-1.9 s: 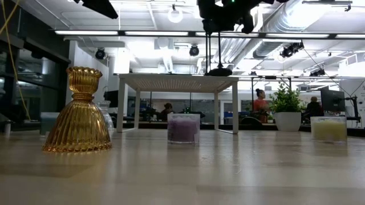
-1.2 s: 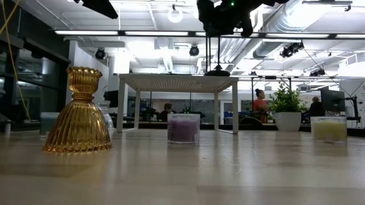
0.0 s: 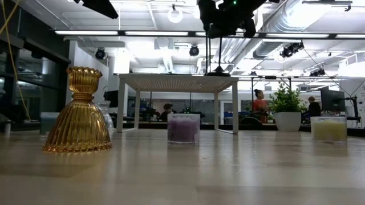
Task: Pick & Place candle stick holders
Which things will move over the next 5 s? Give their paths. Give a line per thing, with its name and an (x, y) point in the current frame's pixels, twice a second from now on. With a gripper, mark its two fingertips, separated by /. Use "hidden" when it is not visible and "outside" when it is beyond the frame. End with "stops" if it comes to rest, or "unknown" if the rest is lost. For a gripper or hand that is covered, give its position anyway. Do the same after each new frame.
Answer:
tall black metal candlestick holder: (219, 43) (219, 43) (219, 43) (219, 43) (219, 43) (221, 43) (233, 35) (224, 39) (228, 40) (222, 42) (222, 42)
robot's right gripper: (210, 36)/(211, 37) (210, 38)/(212, 39) (208, 38)/(214, 40) (208, 34)/(216, 37) (210, 32)/(217, 35) (213, 33)/(215, 34) (216, 22)/(217, 23) (216, 24)/(217, 25) (216, 27)/(218, 28) (212, 33)/(214, 34) (209, 37)/(210, 38)

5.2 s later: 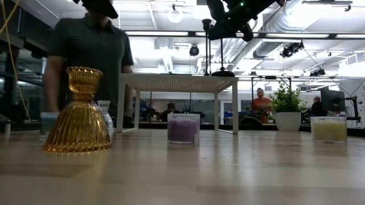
robot's right gripper: (209, 38)/(210, 39) (209, 38)/(210, 39) (206, 36)/(212, 40) (206, 38)/(212, 42) (206, 38)/(212, 42) (207, 41)/(213, 46) (208, 41)/(215, 46) (213, 39)/(223, 47) (224, 45)/(233, 54) (236, 53)/(239, 56) (234, 70)/(235, 71)

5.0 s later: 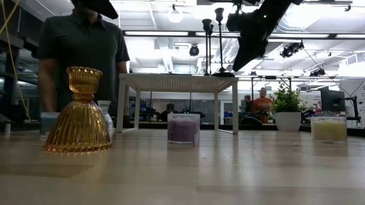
robot's right gripper: (234, 70)/(235, 71) (228, 73)/(229, 73) (225, 73)/(226, 73) (223, 73)/(224, 73) (231, 61)/(232, 62) (268, 52)/(268, 54) (331, 40)/(331, 42) outside outside outside outside

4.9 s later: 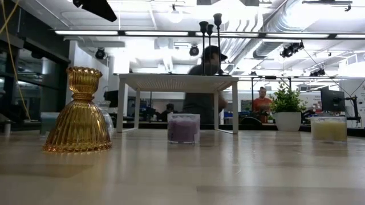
pale green ribbed glass candlestick holder: hidden hidden hidden hidden hidden hidden hidden hidden hidden (334, 110) (290, 111)
robot's right gripper: outside outside outside outside outside outside outside outside (348, 110)/(352, 110) (288, 111)/(294, 111) (231, 112)/(238, 112)

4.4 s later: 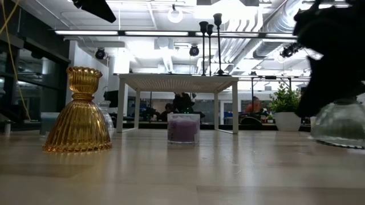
pale green ribbed glass candlestick holder: (343, 110) (299, 111) (254, 112) (209, 113) (205, 116) stops
robot's left gripper: (115, 20)/(116, 19) (115, 20)/(116, 19) (114, 20)/(116, 19) (114, 21)/(116, 19) (114, 21)/(116, 19) (114, 21)/(116, 19) (112, 26)/(113, 24) (102, 58)/(107, 57) (97, 88)/(103, 86) (113, 73)/(115, 69) (98, 84)/(103, 82)
robot's right gripper: (296, 111)/(302, 111) (243, 112)/(250, 112) (196, 112)/(201, 113) (183, 116)/(186, 117) (182, 115)/(185, 116) (185, 96)/(191, 102) (224, 59)/(226, 70) (283, 33)/(286, 47) (297, 29)/(300, 42) (322, 28)/(323, 40) (328, 27)/(328, 38)

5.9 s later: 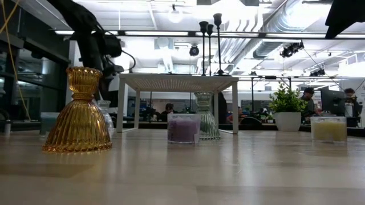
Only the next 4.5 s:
clear ribbed glass candlestick holder: (103, 120) (103, 120) (102, 119) (106, 78) (128, 51) (159, 52) (175, 57) (181, 63) (185, 65) (184, 66)
robot's left gripper: (101, 102)/(106, 101) (100, 106)/(104, 105) (101, 104)/(102, 104) (100, 67)/(101, 67) (126, 41)/(127, 41) (158, 45)/(158, 44) (177, 53)/(178, 53) (179, 58)/(180, 58) stops

